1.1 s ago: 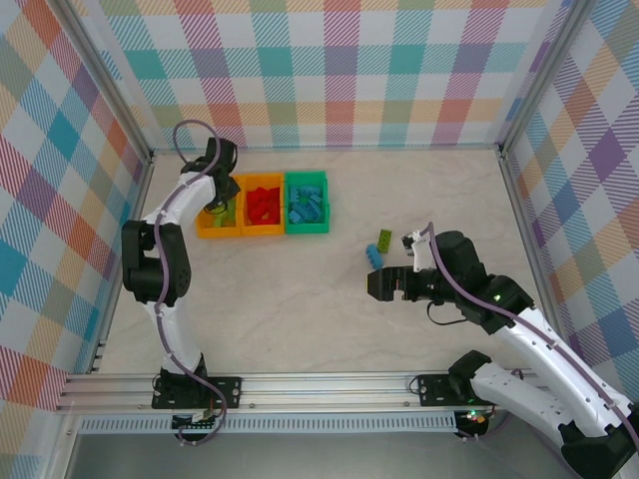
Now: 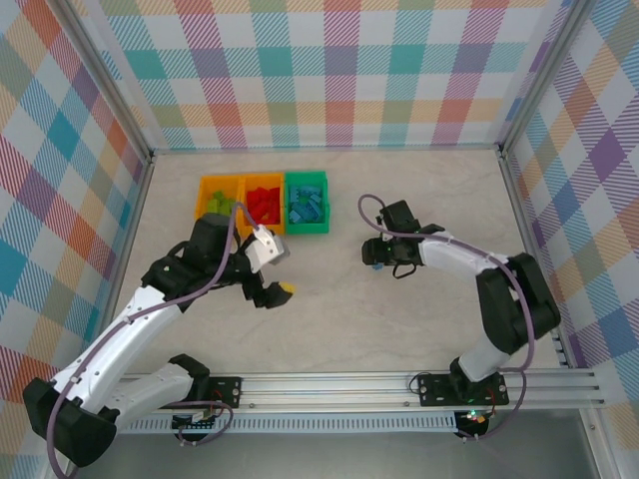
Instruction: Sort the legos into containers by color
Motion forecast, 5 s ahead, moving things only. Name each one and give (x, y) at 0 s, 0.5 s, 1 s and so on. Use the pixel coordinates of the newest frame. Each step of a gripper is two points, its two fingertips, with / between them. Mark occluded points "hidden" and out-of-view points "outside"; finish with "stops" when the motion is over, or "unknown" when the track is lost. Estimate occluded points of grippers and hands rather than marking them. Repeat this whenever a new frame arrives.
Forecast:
blue lego brick: (374, 256) (347, 230) (319, 204) (306, 196) (303, 201) stops
robot's left gripper: (281, 253)/(294, 287) (280, 256)/(289, 297) (273, 243)/(287, 284) (273, 243)/(288, 283) (267, 234)/(289, 267) (313, 218)/(346, 229) (368, 223)/(401, 232) (377, 240)/(391, 245) (382, 242)/(390, 244) (376, 225)/(385, 228) (280, 188)/(290, 187)
robot's right gripper: (368, 255)/(388, 255) (368, 248)/(374, 248) (321, 197)/(326, 196) (298, 188)/(311, 186) (337, 205)/(357, 204) (398, 260)/(426, 267) (409, 288)/(441, 299) (410, 297)/(441, 309) (412, 294)/(443, 308) (407, 286)/(438, 301) (393, 272)/(420, 284)

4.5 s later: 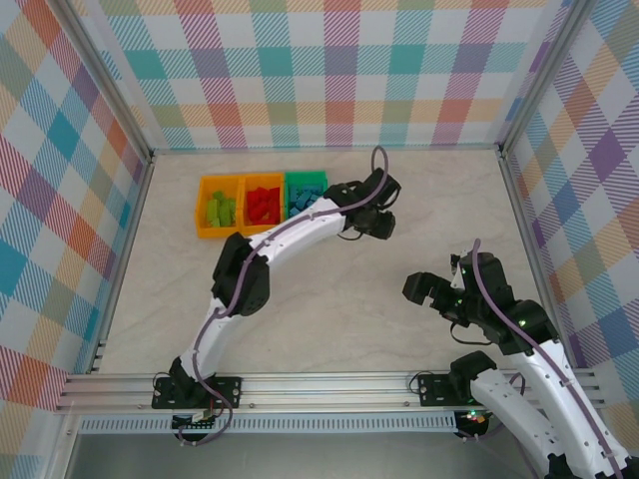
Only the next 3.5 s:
robot's left gripper: (376, 224)/(384, 227) (279, 188)/(288, 188) (217, 200)/(229, 197) (219, 208)/(240, 203) (203, 233)/(237, 225) (193, 248)/(229, 244) (209, 244)/(242, 244) (205, 238)/(238, 236)
robot's right gripper: (407, 286)/(438, 301) (393, 272)/(420, 283) (384, 266)/(409, 277) (389, 263)/(417, 273) (425, 236)/(459, 248) (425, 237)/(458, 240) (423, 230)/(455, 231) (421, 231)/(454, 231)

